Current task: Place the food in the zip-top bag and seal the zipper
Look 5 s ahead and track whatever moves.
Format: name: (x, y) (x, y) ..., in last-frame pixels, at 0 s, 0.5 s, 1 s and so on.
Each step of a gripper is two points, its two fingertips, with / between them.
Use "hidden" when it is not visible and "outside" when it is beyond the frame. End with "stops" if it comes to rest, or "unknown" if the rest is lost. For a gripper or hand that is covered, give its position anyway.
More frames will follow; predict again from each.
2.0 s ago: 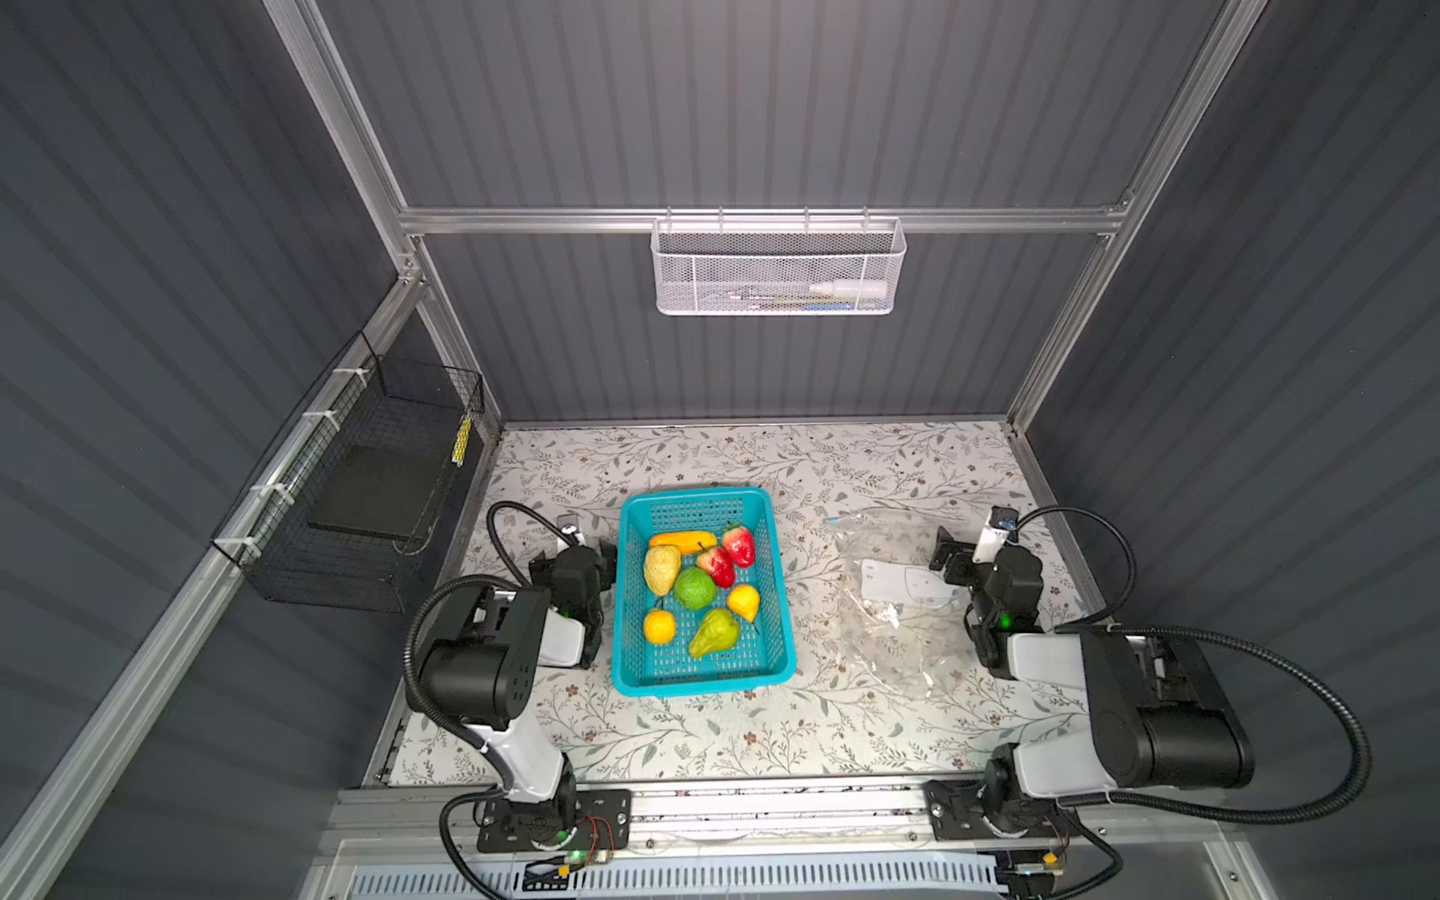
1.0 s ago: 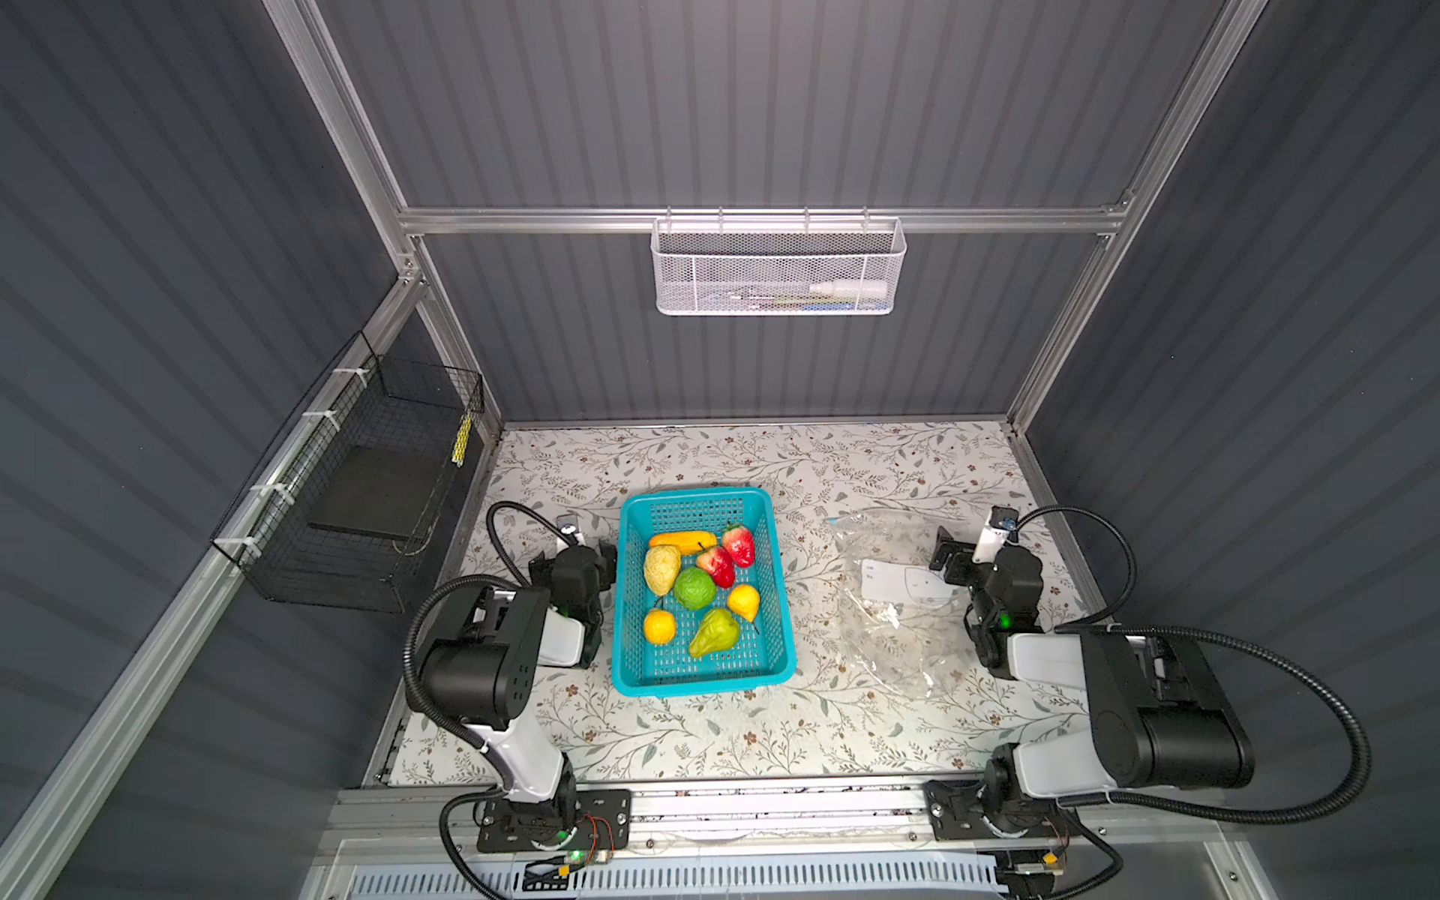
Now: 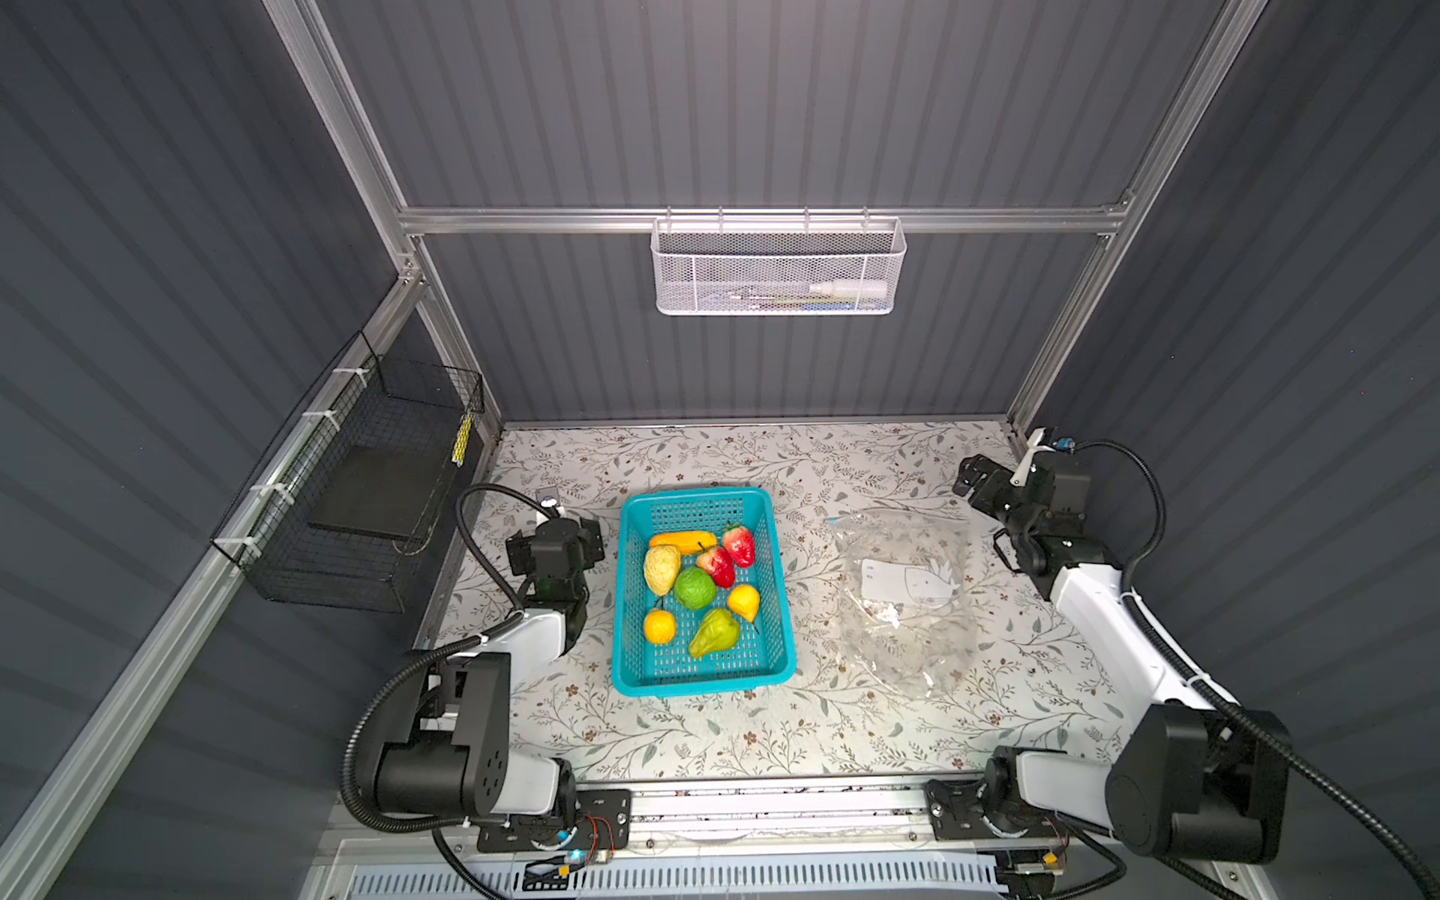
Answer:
clear zip-top bag: (904, 596) (904, 596) (904, 596) (904, 597) (905, 595) (911, 560) (916, 502) (876, 507) (863, 509) (872, 514) (880, 497)
robot's left gripper: (523, 533)/(580, 522) (548, 454)/(607, 442) (709, 476)/(762, 471) (756, 491)/(810, 490) (747, 486)/(802, 484) (746, 482)/(802, 480) (744, 424)/(795, 418) (788, 464)/(823, 457) (796, 481)/(818, 476) (821, 486)/(822, 486) (851, 469)/(852, 469)
robot's right gripper: (966, 459)/(1014, 483) (928, 496)/(955, 535) (894, 502)/(910, 546) (893, 507)/(908, 547) (901, 532)/(901, 532) (915, 488)/(915, 488) (898, 459)/(898, 459) (854, 484)/(855, 484) (844, 488)/(845, 488) (854, 470)/(863, 470) (859, 429)/(891, 435)

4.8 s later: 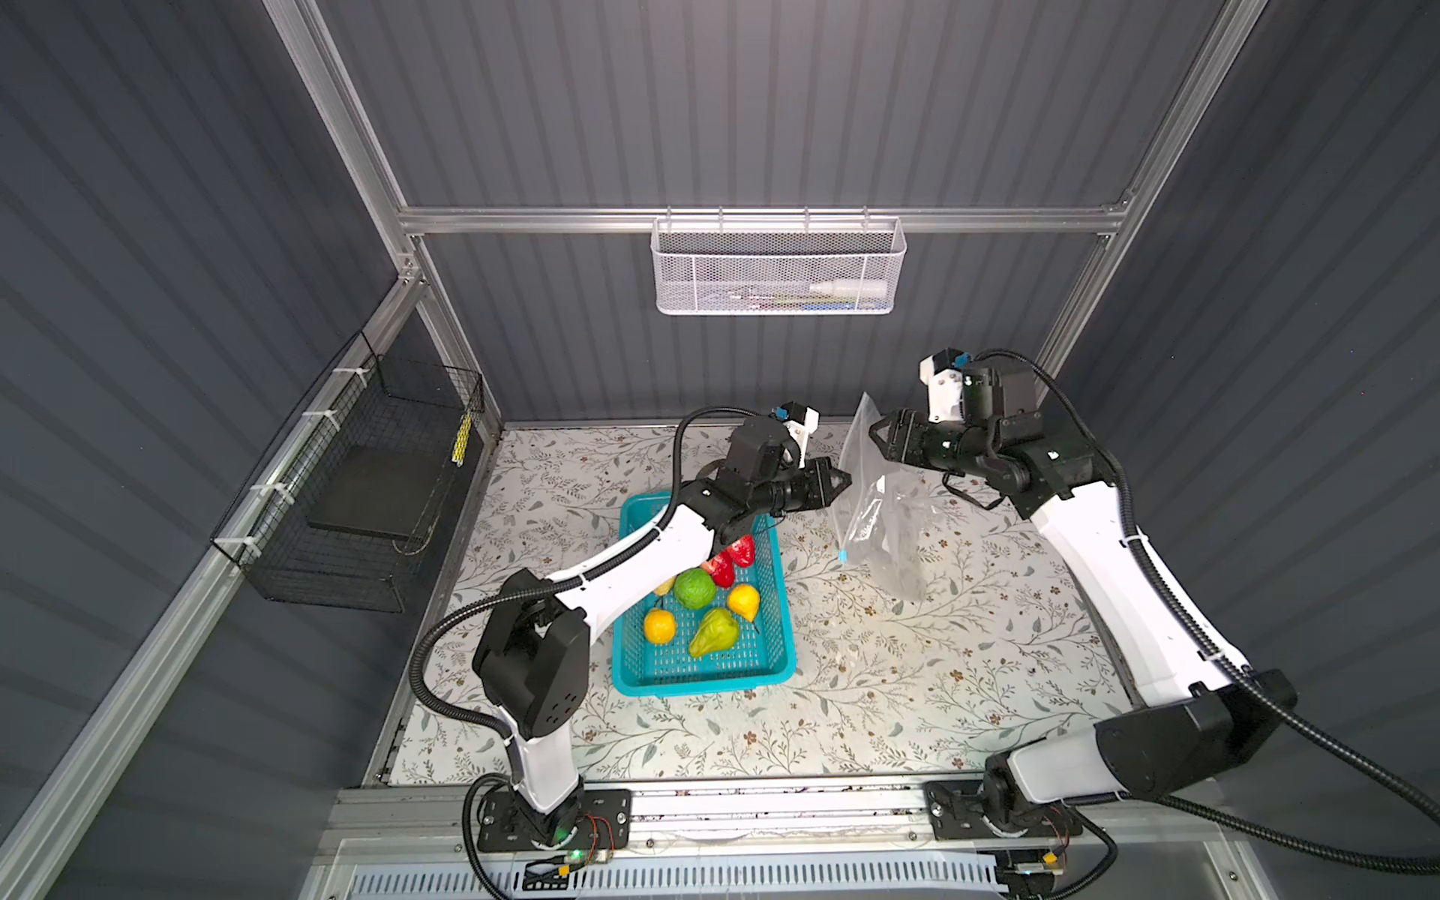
clear zip-top bag: (882, 502) (875, 487) (907, 492) (897, 531) (884, 533) (878, 522) (877, 516) (880, 517) (880, 517) (880, 517) (868, 513)
yellow-green pear: (713, 634) (713, 634) (713, 634) (713, 634) (713, 634) (713, 634) (713, 634) (713, 634) (711, 634) (709, 630) (760, 506)
robot's left gripper: (846, 478)/(847, 478) (849, 465)/(850, 465) (852, 479)/(852, 479) (827, 517)/(828, 517) (767, 513)/(813, 505) (701, 567)/(749, 575) (692, 601)/(737, 613) (708, 618)/(747, 636) (700, 625)/(736, 646) (706, 623)/(733, 639) (752, 512)/(784, 521)
robot's right gripper: (869, 429)/(898, 434) (850, 451)/(877, 455) (901, 442)/(902, 442) (869, 488)/(870, 488) (851, 495)/(851, 495) (844, 486)/(844, 486) stops

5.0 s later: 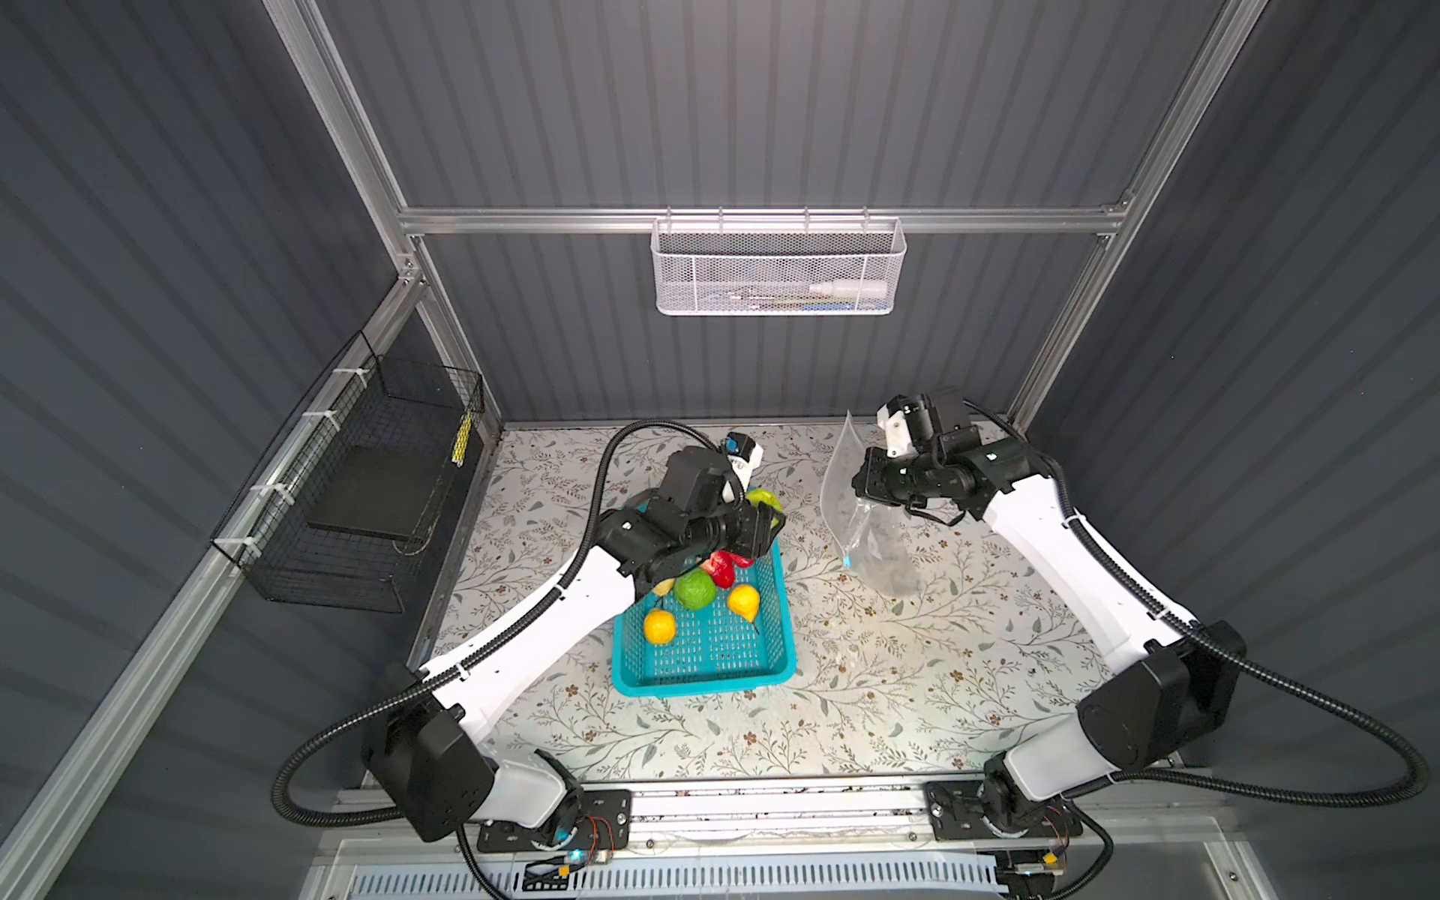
clear zip-top bag: (868, 513) (848, 508) (842, 501) (838, 497) (843, 508) (847, 520) stops
yellow-green pear: (760, 506) (801, 439) (809, 449) (813, 462) (805, 488) (798, 515) (830, 526) (845, 543) stops
robot's left gripper: (752, 512)/(784, 521) (805, 440)/(831, 440) (823, 437)/(844, 434) (813, 468)/(838, 466) (809, 471)/(839, 472) (789, 506)/(822, 506) (781, 506)/(834, 503) (768, 476)/(819, 468) (701, 498)/(753, 497) (685, 543)/(730, 564) (678, 569)/(716, 594)
robot's right gripper: (852, 478)/(852, 478) (840, 470)/(840, 470) (832, 466)/(832, 466) (842, 458)/(842, 458) (837, 460)/(837, 461) (821, 475)/(821, 475) (825, 480)/(825, 480) (832, 482)/(832, 482) (846, 479)/(846, 479) stops

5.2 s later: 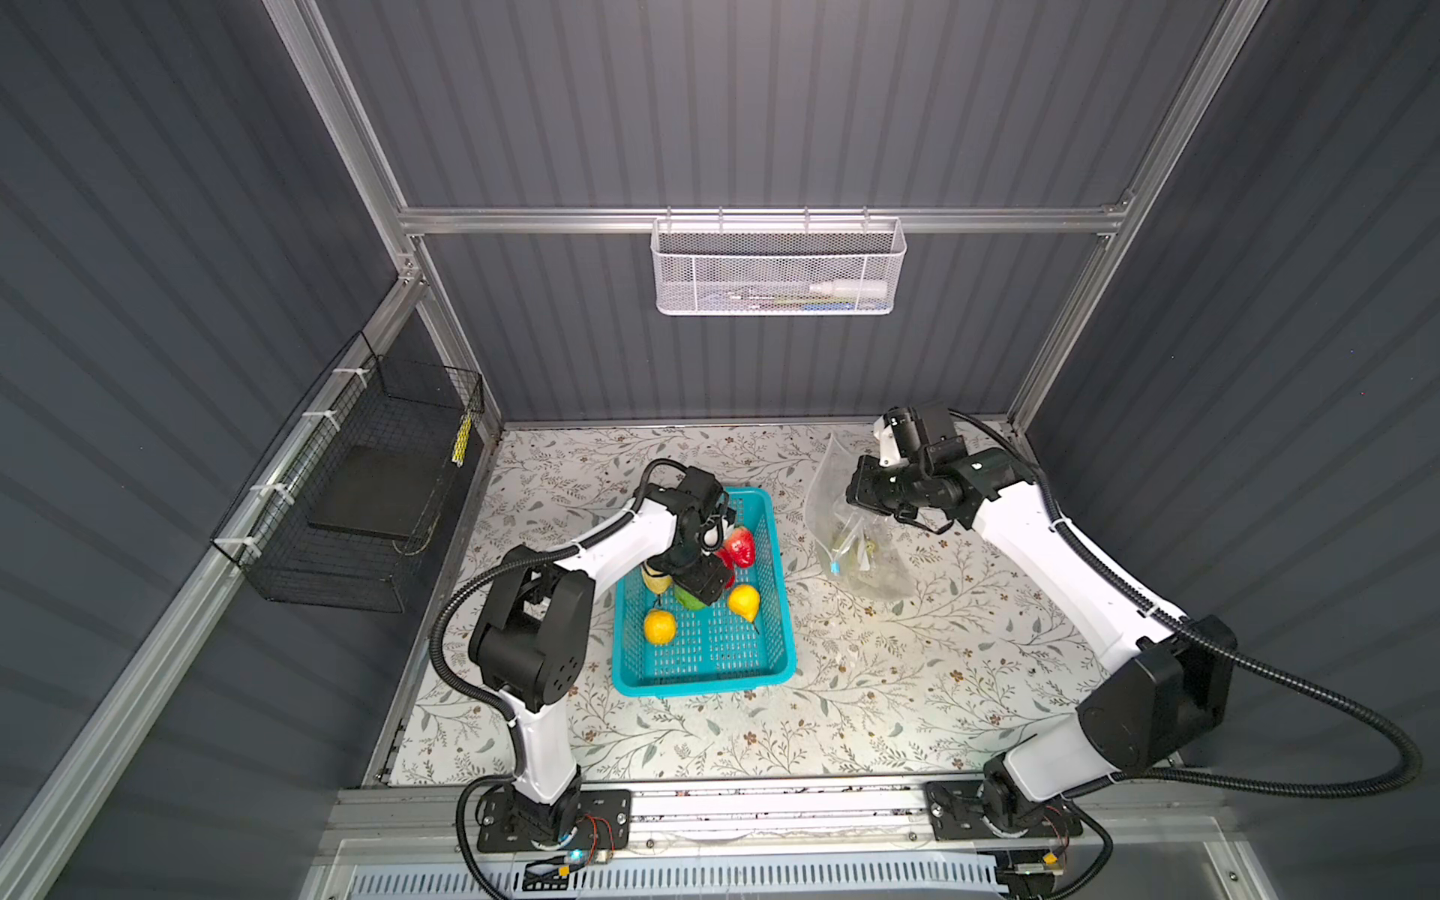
round green fruit: (695, 589) (695, 589) (695, 586) (733, 500) (797, 467) (814, 466) (819, 479) (824, 502) (842, 538) (857, 569) (857, 569)
robot's left gripper: (678, 573)/(716, 598) (680, 582)/(712, 603) (684, 582)/(711, 599) (716, 500)/(746, 513) (787, 455)/(813, 457) (809, 466)/(834, 462) (809, 483)/(834, 477) (810, 505)/(841, 503) (801, 514)/(845, 515) (798, 483)/(846, 482) (707, 478)/(757, 466)

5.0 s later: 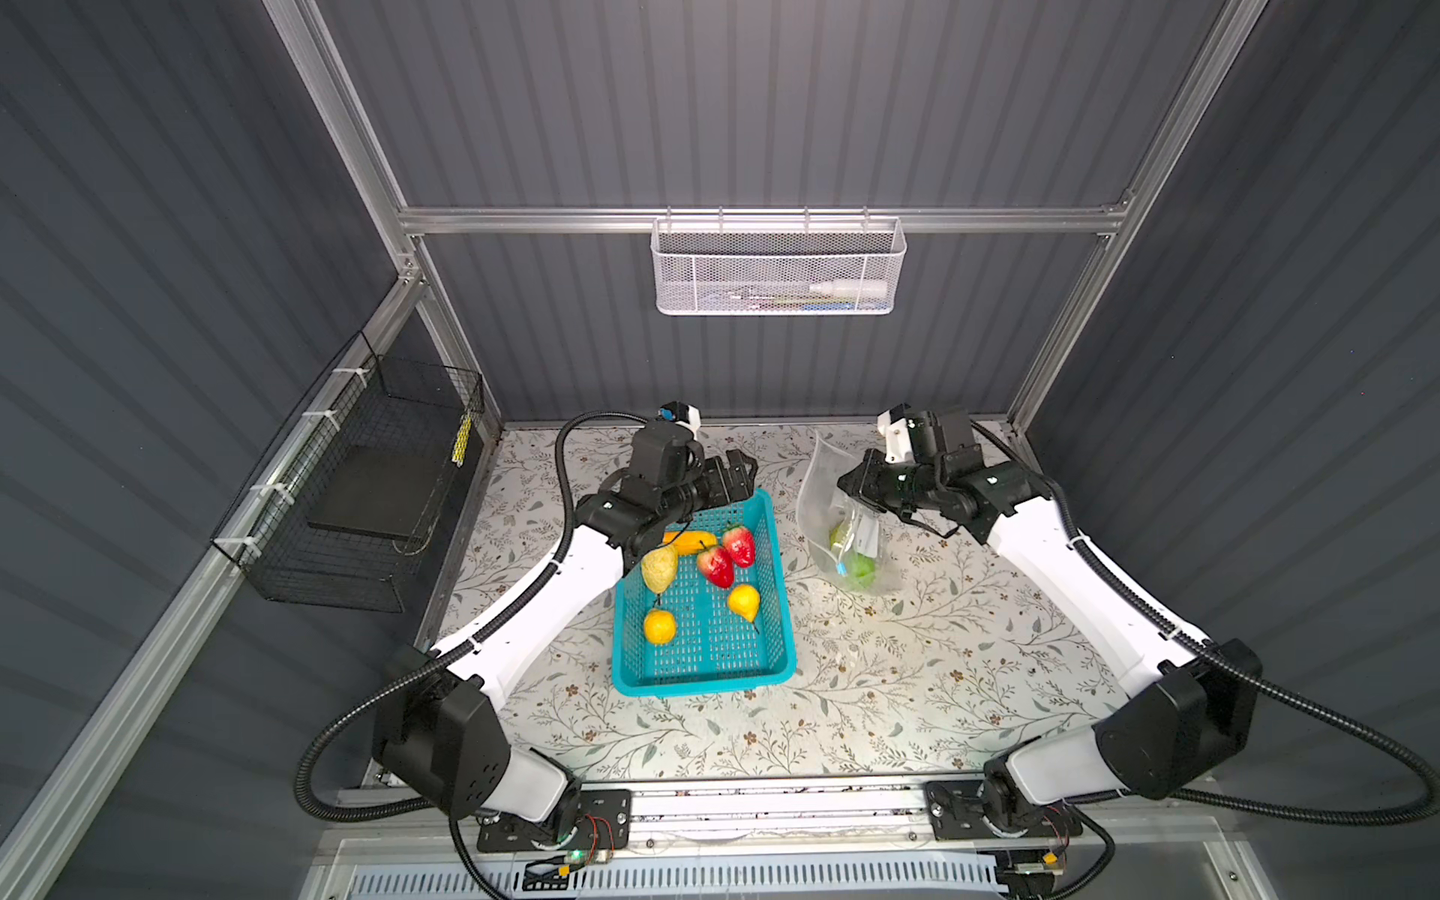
pale yellow potato: (659, 569) (659, 569) (659, 569) (662, 569) (684, 583) (687, 585) (689, 585) (692, 580) (700, 544) (729, 498) (789, 464)
robot's left gripper: (707, 478)/(757, 466) (658, 526)/(715, 517) (644, 551)/(699, 550) (648, 556)/(700, 558) (665, 558)/(714, 559) (665, 558)/(713, 561) (672, 570)/(717, 573) (678, 572)/(710, 574) (679, 556)/(711, 557) (709, 484)/(742, 479) (789, 447)/(814, 442)

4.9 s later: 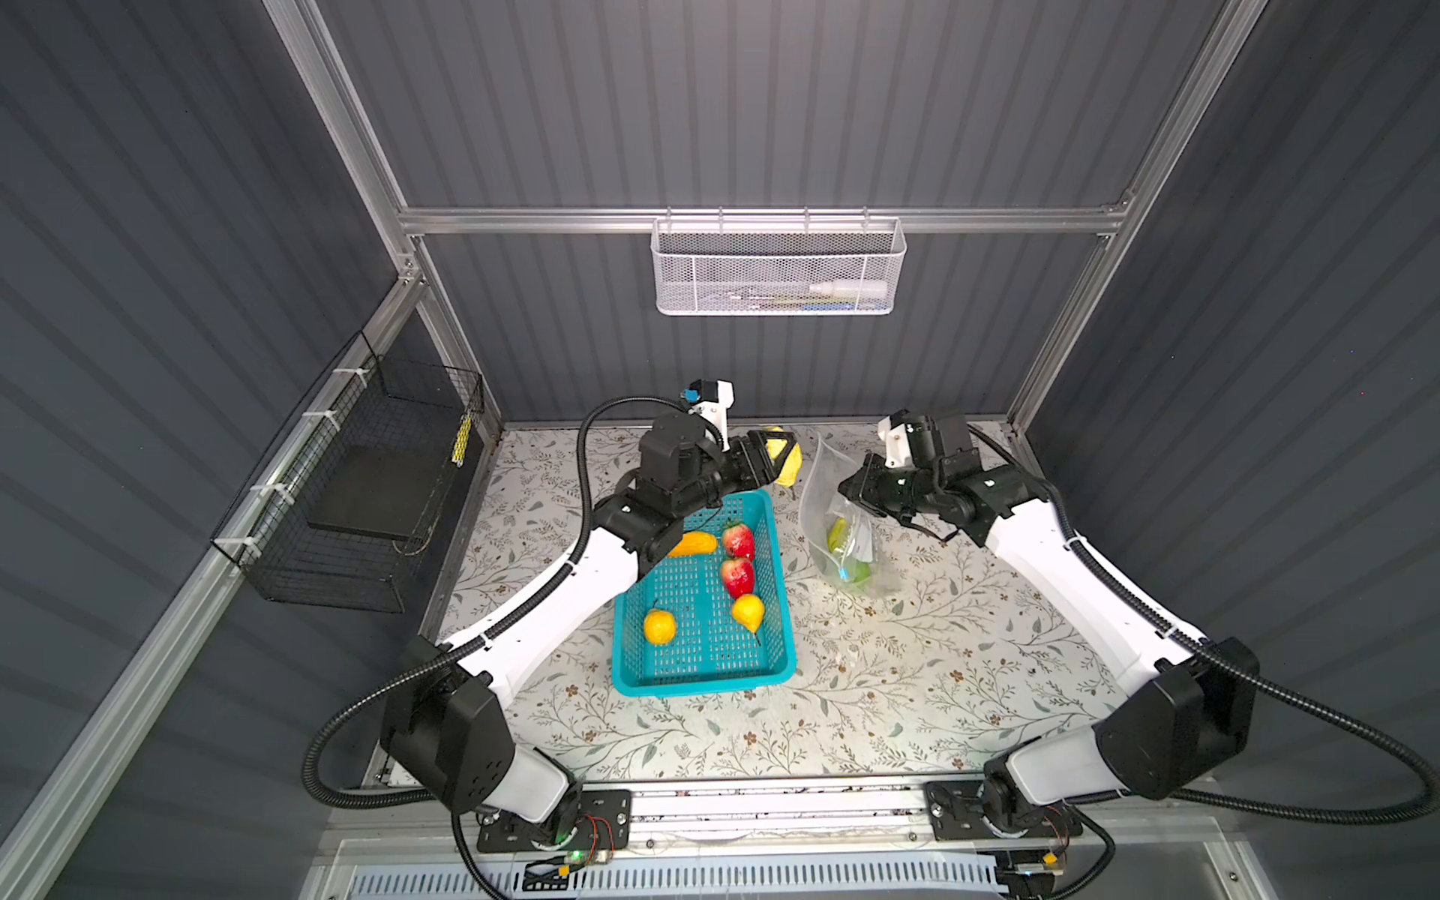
clear zip-top bag: (850, 522) (852, 524) (849, 524) (849, 526) (849, 526) (849, 525) (863, 517) (902, 514) (911, 551) (897, 551) (890, 551)
yellow-green pear: (846, 538) (846, 538) (843, 539) (843, 540) (844, 539) (844, 537) (852, 541) (906, 563) (947, 576) (940, 576) (933, 576)
round green fruit: (855, 571) (857, 573) (855, 574) (853, 572) (858, 573) (862, 574) (864, 571) (900, 579) (954, 614) (943, 613) (937, 612)
pale yellow potato: (783, 459) (815, 483) (825, 504) (825, 520) (831, 544) (834, 557) (841, 549) (878, 546) (916, 596) (907, 595) (901, 594)
robot's left gripper: (769, 446)/(794, 439) (816, 472)/(843, 472) (811, 486)/(840, 487) (809, 508)/(842, 508) (788, 502)/(837, 503) (786, 522)/(820, 522) (829, 505)/(830, 505) (885, 482)/(886, 482) (843, 531)/(844, 531) (773, 524)/(808, 518) (676, 577)/(722, 575)
robot's right gripper: (839, 484)/(839, 484) (841, 485)/(841, 486) (840, 478)/(841, 479) (840, 478)/(840, 478) (840, 478)/(841, 479) (840, 478)/(840, 479) (862, 481)/(862, 481) (956, 459)/(956, 459) (887, 492)/(887, 492) (868, 492)/(868, 492) (866, 495)/(867, 495)

